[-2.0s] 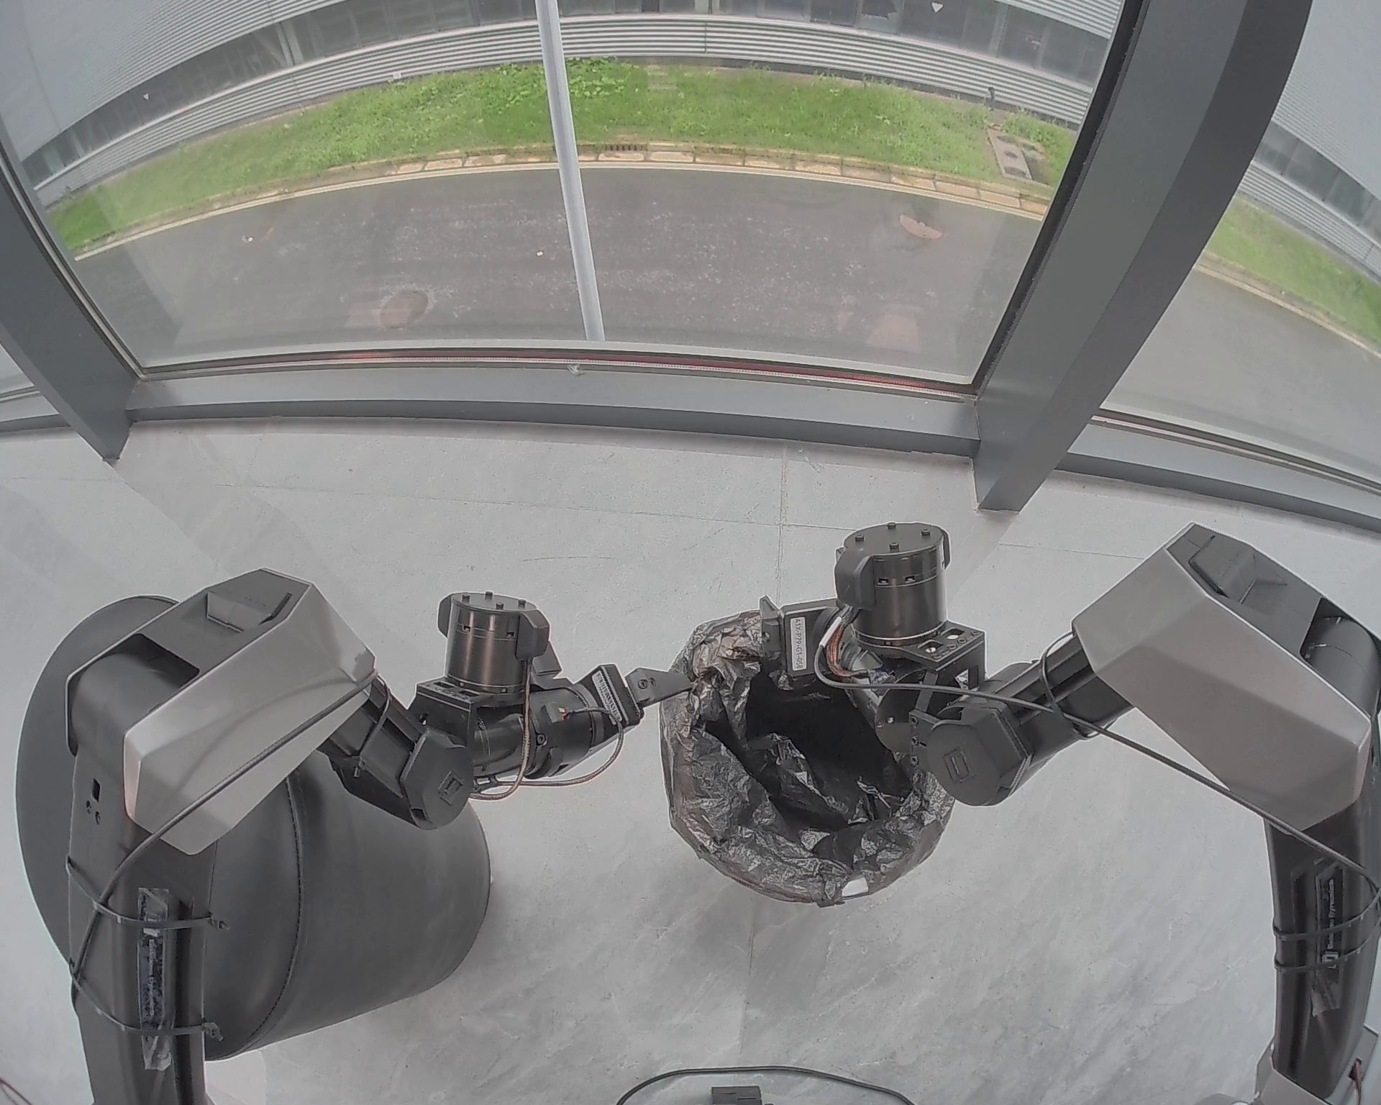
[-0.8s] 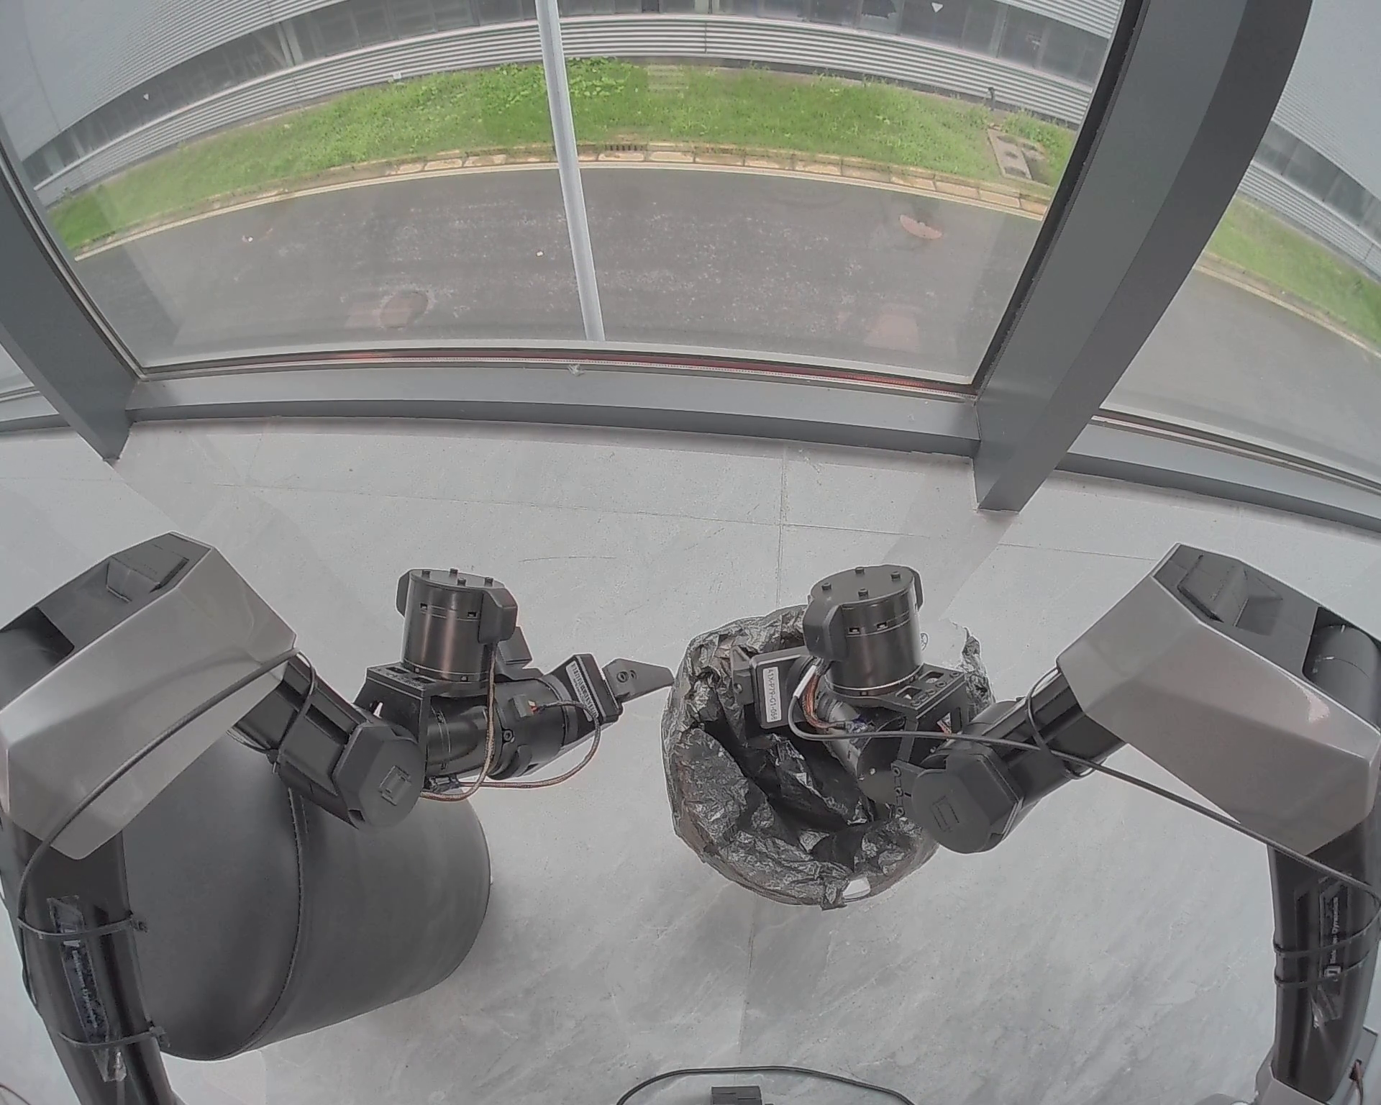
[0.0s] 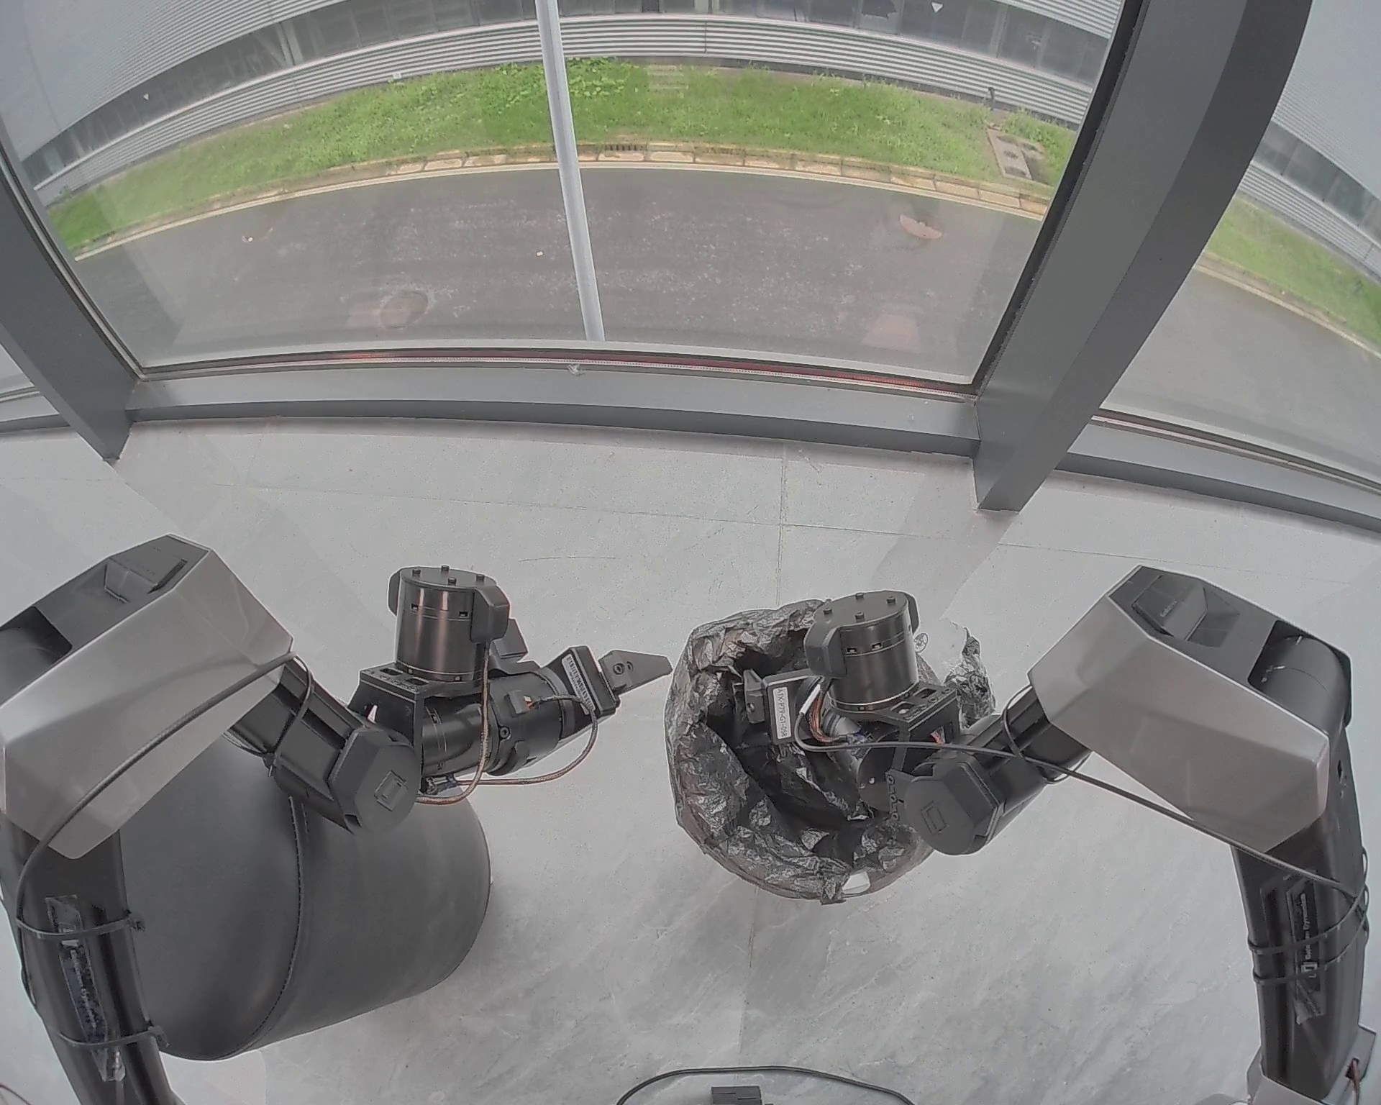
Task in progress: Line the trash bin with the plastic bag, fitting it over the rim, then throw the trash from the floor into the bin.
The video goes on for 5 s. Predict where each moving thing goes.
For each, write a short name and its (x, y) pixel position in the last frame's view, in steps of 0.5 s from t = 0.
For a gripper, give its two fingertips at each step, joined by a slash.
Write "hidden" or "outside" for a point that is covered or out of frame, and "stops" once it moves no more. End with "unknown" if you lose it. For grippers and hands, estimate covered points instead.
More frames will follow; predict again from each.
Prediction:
translucent white plastic wrapper: (945, 667) (945, 667) (945, 667) hidden (945, 667) (945, 667) (945, 667) (946, 667) (950, 670) (954, 672) (943, 635)
robot's left gripper: (595, 722)/(672, 674) (597, 728)/(674, 680) (596, 728)/(673, 681) (571, 718)/(651, 670) (468, 737)/(557, 707) (432, 736)/(525, 711) (440, 745)/(532, 722) (444, 754)/(537, 732) (450, 762)/(541, 742) stops
robot's right gripper: (755, 676)/(859, 656) (754, 696)/(855, 675) (748, 722)/(852, 697) (806, 720)/(928, 700) (957, 642)/(1058, 647) (953, 633)/(1037, 636) (969, 642)/(1046, 648) (949, 650)/(1026, 653) (945, 657)/(1005, 656) (975, 661)/(980, 662) (991, 626)/(996, 627)

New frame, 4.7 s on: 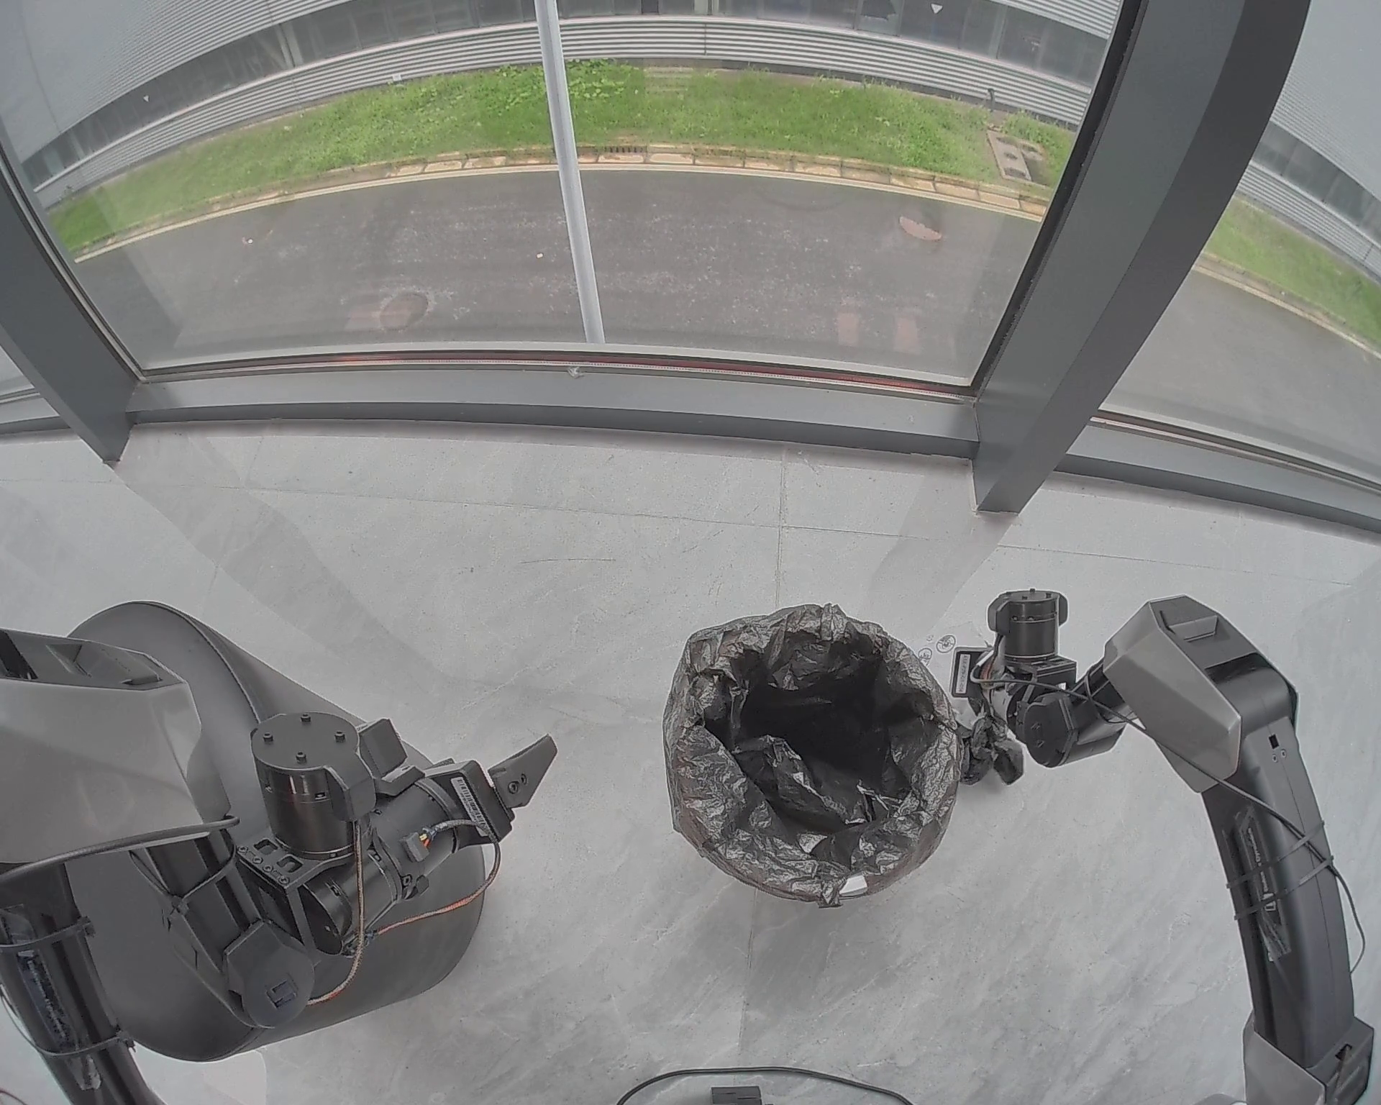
translucent white plastic wrapper: (956, 673) (934, 609) (911, 545) (883, 509) (833, 580) (783, 652) (760, 707) (777, 738) (805, 727) (822, 730) (821, 739)
crumpled black plastic: (986, 730) (972, 682) (958, 635) (938, 612) (889, 682) (840, 752) (815, 802) (824, 820) (829, 824) (811, 820) (810, 821)
robot's right gripper: (981, 655)/(985, 655) (1007, 593)/(1012, 593) (1027, 493)/(1033, 493) (926, 477)/(933, 478) (843, 572)/(850, 573) (802, 675)/(809, 675) (807, 732)/(814, 731) (821, 766)/(827, 765) (786, 784)/(867, 773) (772, 738)/(884, 727) (734, 725)/(839, 716)

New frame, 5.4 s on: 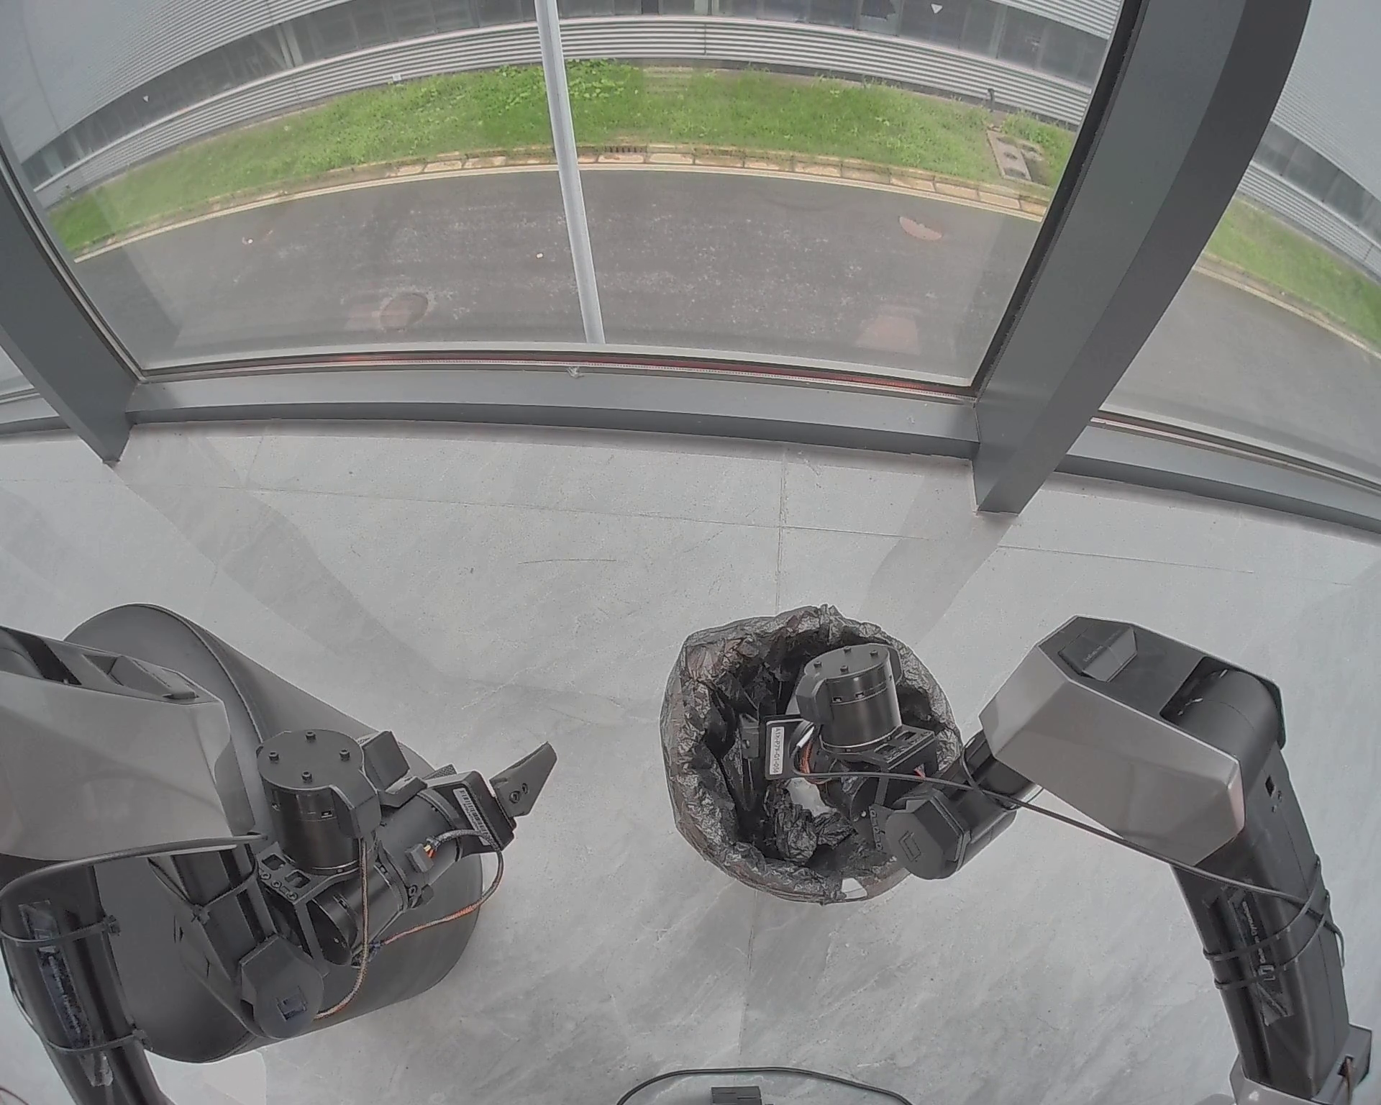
robot's left gripper: (454, 775)/(545, 756) (456, 778)/(548, 760) (446, 754)/(539, 734) (349, 635)/(447, 609) (202, 734)/(299, 747) (36, 846)/(119, 894) outside/(41, 903) outside/(59, 925) (1, 911)/(78, 920) (47, 909)/(139, 950) (66, 923)/(166, 973)
robot's right gripper: (748, 718)/(845, 711) (760, 728)/(855, 720) (761, 675)/(868, 668) (803, 613)/(920, 607) (980, 511)/(1107, 504) (1292, 564)/outside outside outside outside (1299, 929)/(1374, 878) (1300, 928)/(1373, 880)

